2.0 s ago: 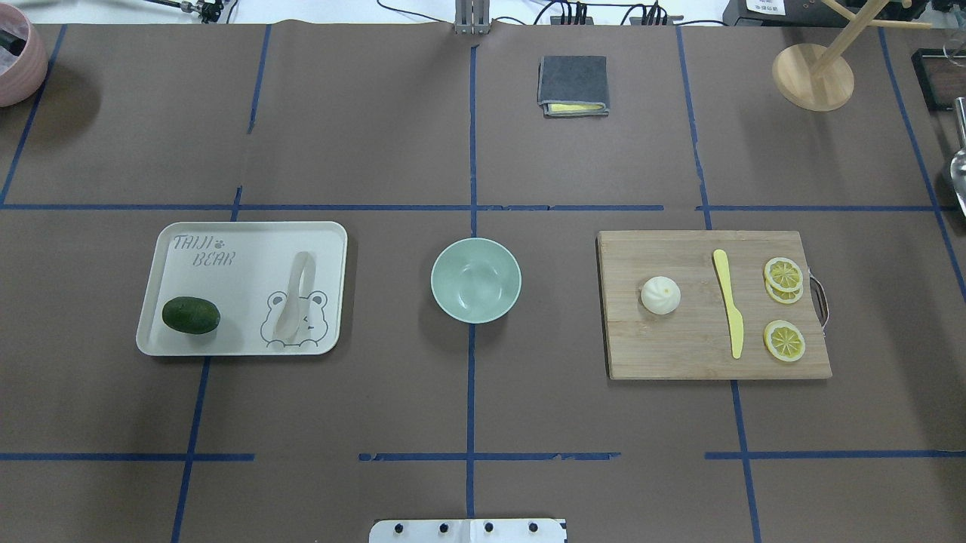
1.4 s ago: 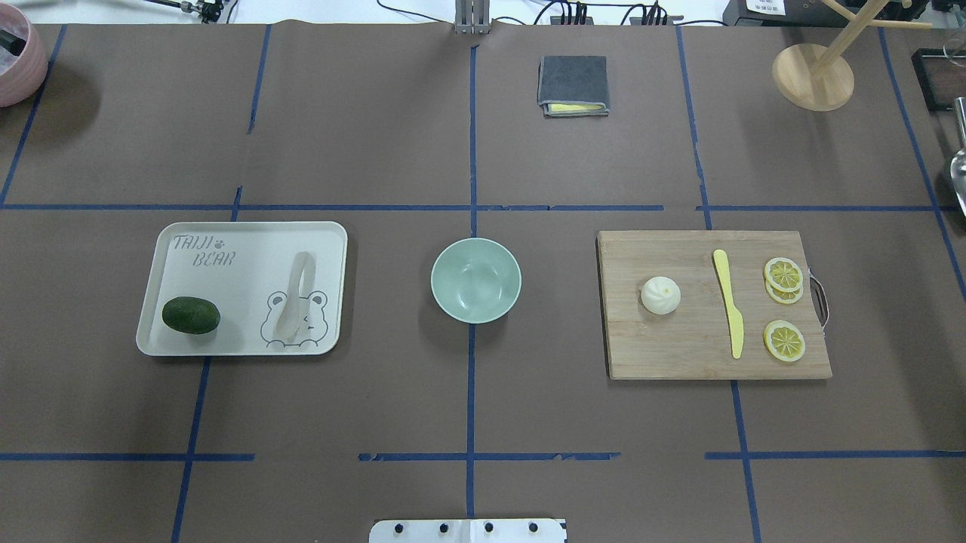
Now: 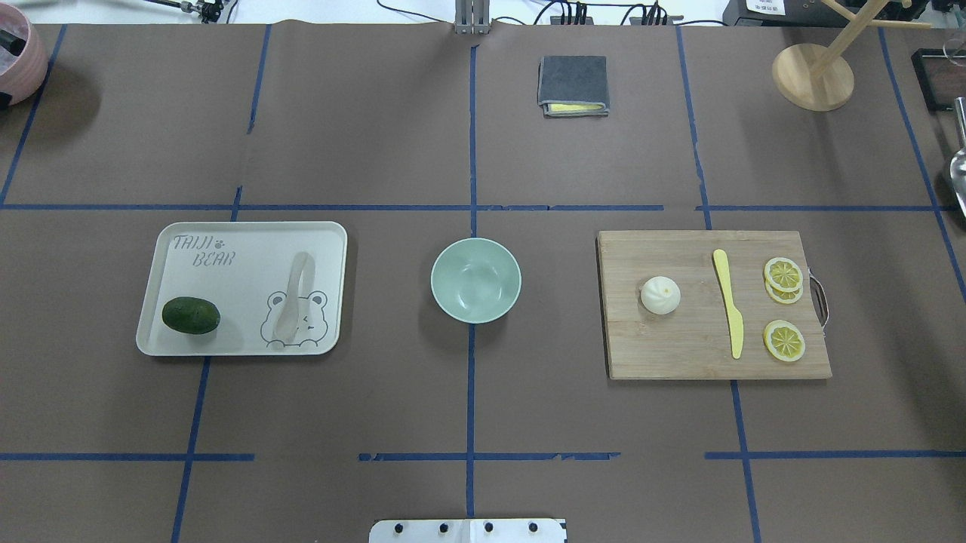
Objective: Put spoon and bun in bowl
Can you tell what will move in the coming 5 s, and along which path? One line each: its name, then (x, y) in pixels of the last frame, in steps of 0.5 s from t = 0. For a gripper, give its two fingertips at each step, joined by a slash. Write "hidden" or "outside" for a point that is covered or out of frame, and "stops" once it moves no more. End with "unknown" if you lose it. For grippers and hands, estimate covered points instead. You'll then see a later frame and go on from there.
white soup spoon: (294, 299) (294, 299) (294, 299) (294, 299) (294, 299) (294, 299) (352, 277) (410, 251) (457, 258) (471, 270) (471, 270)
robot's left gripper: (16, 71)/(58, 105) (159, 137)/(205, 162) (245, 233)/(297, 241) (268, 264)/(315, 268) (293, 272)/(316, 274) (301, 273)/(311, 274) (346, 250)/(356, 249) (414, 225)/(422, 219) (441, 236)/(448, 230) (448, 252)/(466, 239) (388, 259)/(444, 248)

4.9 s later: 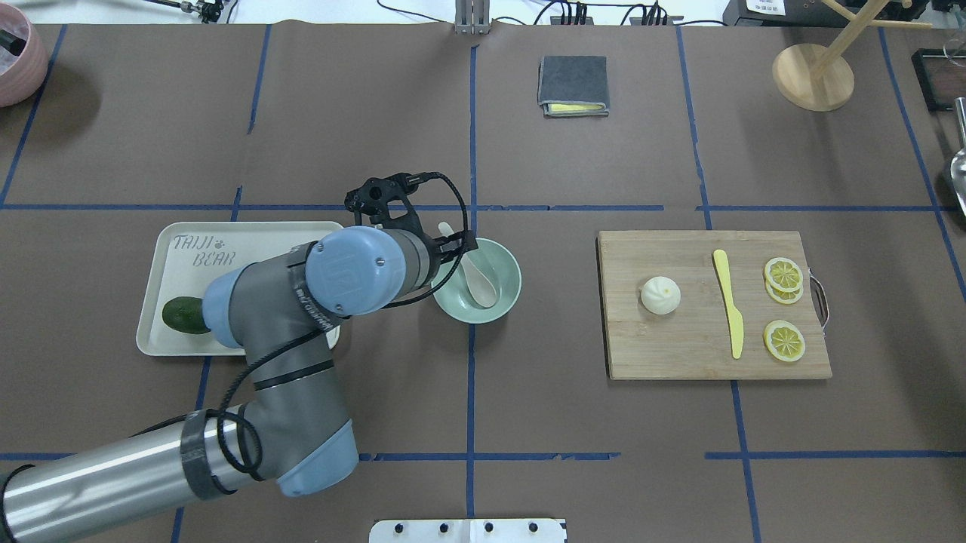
white steamed bun: (660, 296) (660, 296) (660, 296) (660, 296) (660, 296) (660, 296) (660, 296) (660, 296) (596, 276) (541, 269) (513, 279)
robot's left gripper: (405, 261)/(456, 245) (265, 194)/(322, 214) (16, 122)/(71, 155) outside outside outside outside outside outside outside outside
robot's right gripper: outside (943, 168)/outside (830, 200)/(881, 185) (742, 260)/(798, 249) (687, 303)/(744, 291) (641, 297)/(693, 286) (642, 296)/(680, 287) (655, 290)/(662, 289) (603, 270)/(609, 269) (500, 255)/(504, 255) (479, 273)/(483, 273)

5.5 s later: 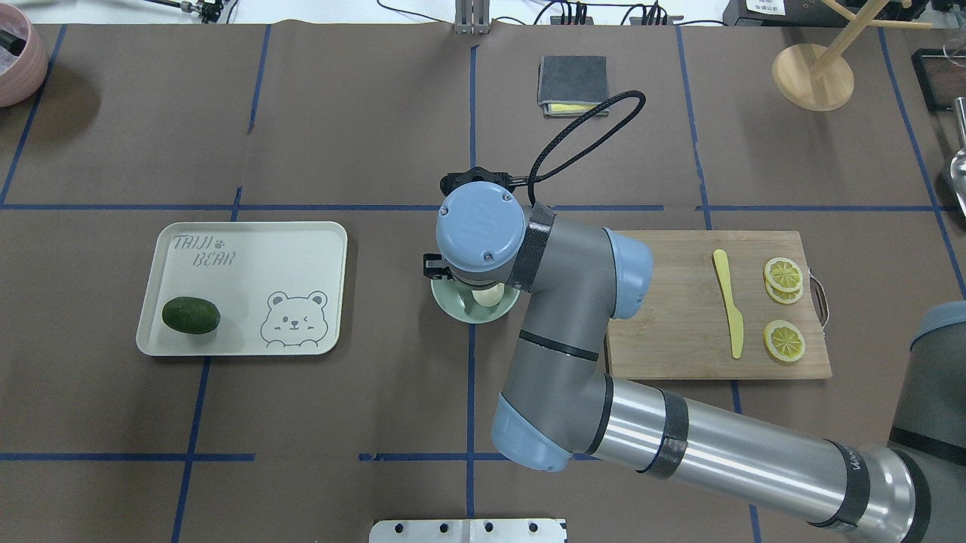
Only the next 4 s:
robot's right gripper: (459, 274)/(499, 273) (482, 238)/(541, 233) (641, 186)/(694, 172) (889, 178)/(937, 153) outside outside stops

